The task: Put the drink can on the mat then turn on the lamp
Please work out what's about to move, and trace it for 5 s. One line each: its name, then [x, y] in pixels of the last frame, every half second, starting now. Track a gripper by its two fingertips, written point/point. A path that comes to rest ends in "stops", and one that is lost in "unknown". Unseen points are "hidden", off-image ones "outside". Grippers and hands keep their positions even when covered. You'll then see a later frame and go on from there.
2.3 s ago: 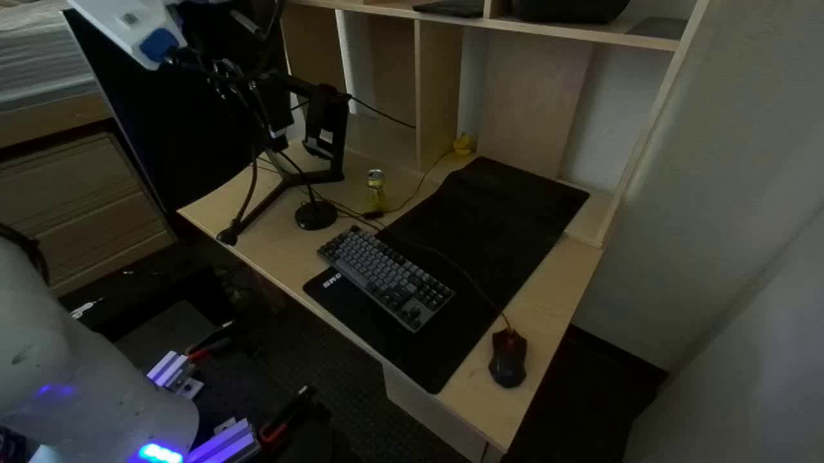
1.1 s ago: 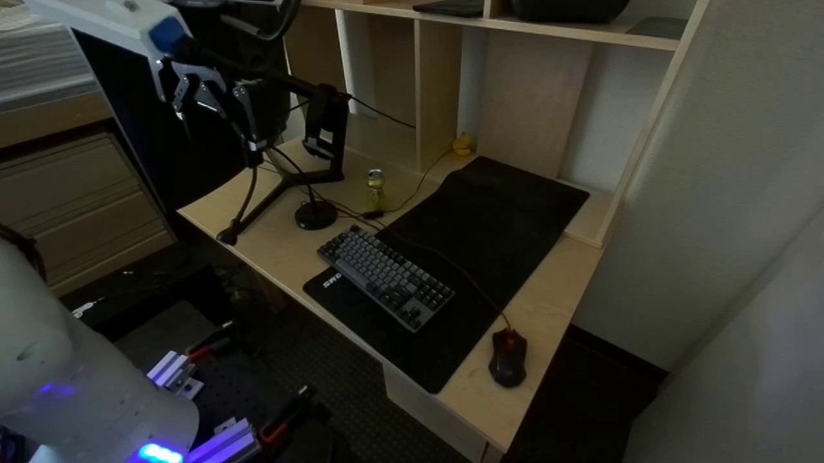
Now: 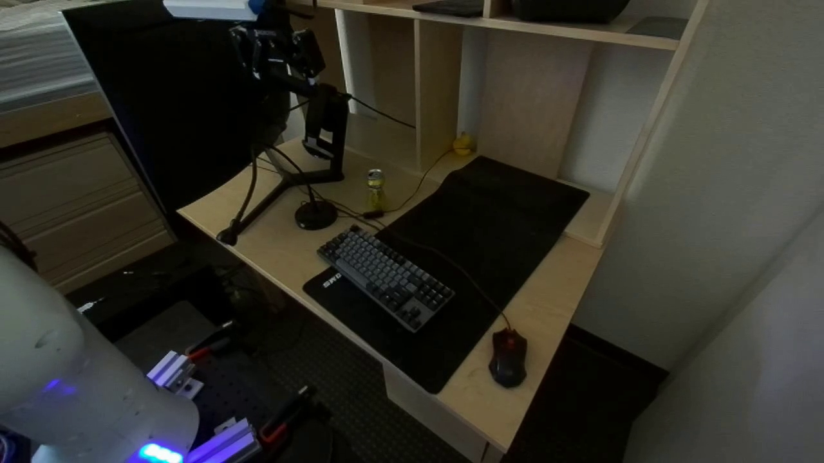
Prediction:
gripper: [316, 96]/[275, 92] [327, 148]/[294, 139] [345, 139]/[314, 129] [364, 159]/[335, 154] [369, 161]/[341, 157] [364, 174]/[336, 169] [377, 179]/[352, 173] [378, 180]/[354, 174] [384, 182]/[360, 175] [386, 186]/[364, 179] [383, 187]/[370, 183]

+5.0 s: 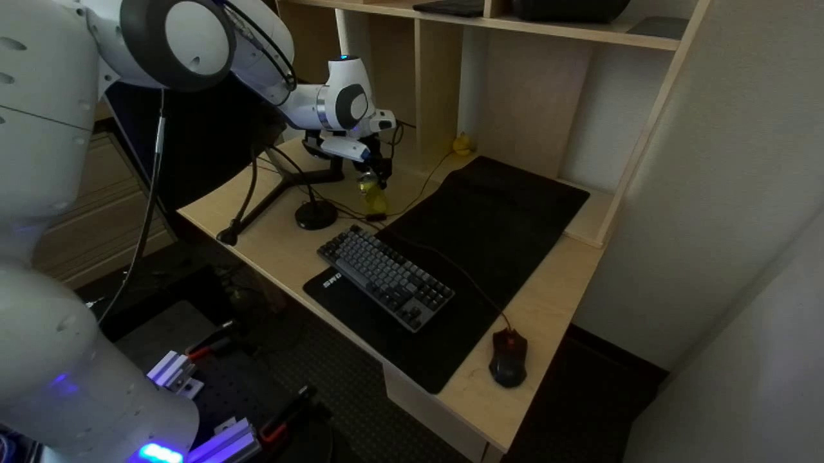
yellow drink can: [372, 194] [366, 194] [366, 194] [366, 194] [366, 194] [366, 194] [366, 194] [366, 194] [368, 194] [378, 190] [417, 177]
gripper: [383, 187]/[370, 183] [381, 188]/[376, 185] [396, 182]/[384, 172] [389, 173]/[377, 160] [375, 178]/[368, 164] [364, 181]/[362, 165] [363, 184]/[363, 168] [363, 193]/[364, 177] [364, 193]/[365, 181] [371, 190]/[371, 178] [415, 171]/[419, 156]

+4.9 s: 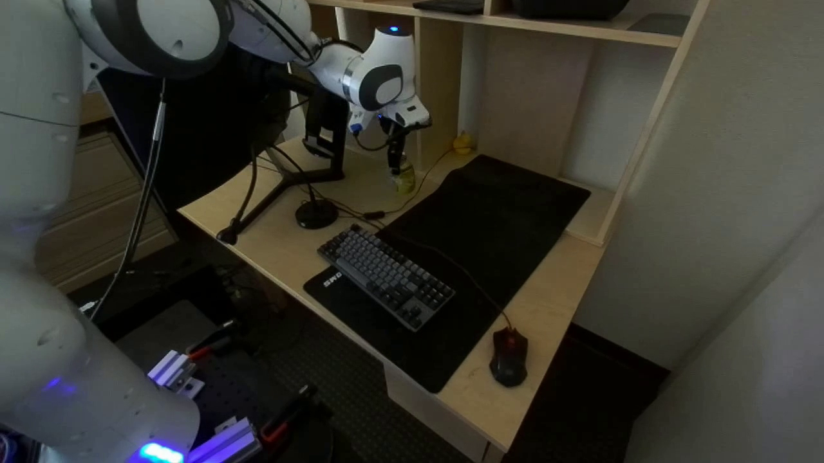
yellow drink can: [402, 174] [460, 187] [486, 204] [509, 220] [512, 229] [518, 232] stops
gripper: [396, 175]/[399, 161] [456, 185]/[462, 169] [475, 203]/[483, 188] [503, 219]/[515, 205] [504, 225]/[517, 211] [513, 232]/[529, 219] [510, 234]/[532, 216] [515, 211]/[537, 189] [484, 180]/[497, 155] [428, 165]/[435, 139] [393, 173]/[397, 150]

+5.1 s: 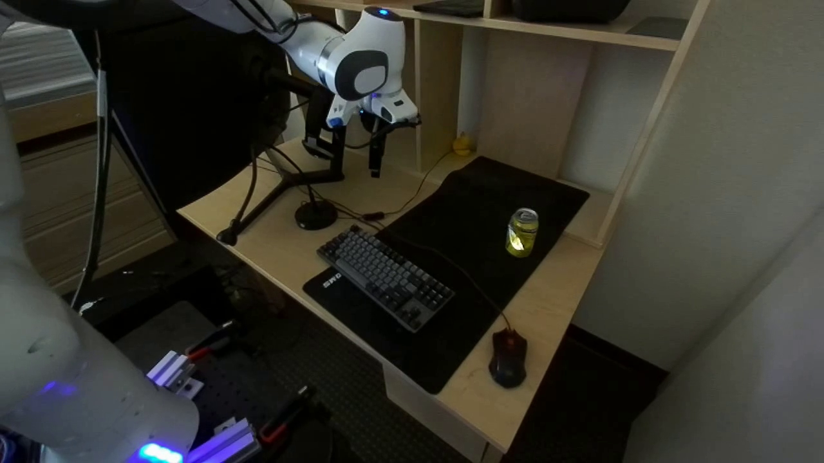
gripper: [377, 176]/[379, 154] [366, 181]/[369, 160] [361, 204]/[362, 185] [357, 213]/[357, 195] [368, 214]/[366, 195] [370, 214]/[368, 195] [373, 212]/[370, 193] [372, 218]/[370, 200] [372, 227]/[370, 210] stops

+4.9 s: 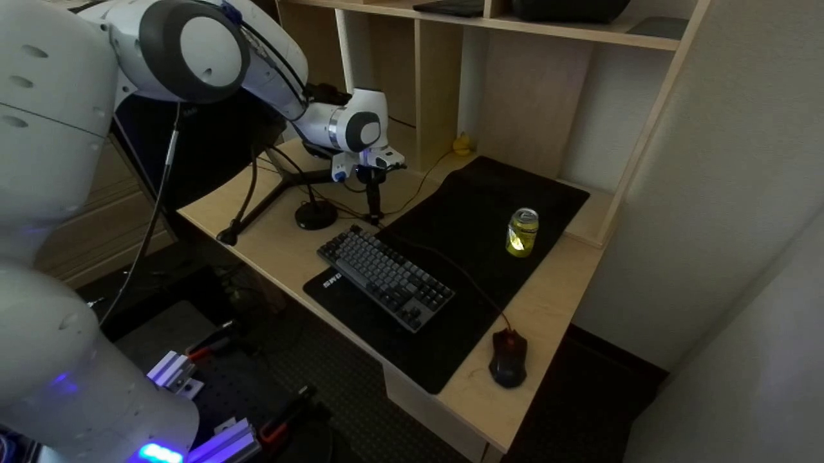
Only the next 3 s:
gripper: [375, 224]/[372, 209] [373, 221]/[370, 206] [373, 222]/[370, 210] [373, 220]/[372, 216] [374, 220]/[373, 216] [378, 206]/[375, 194] unknown

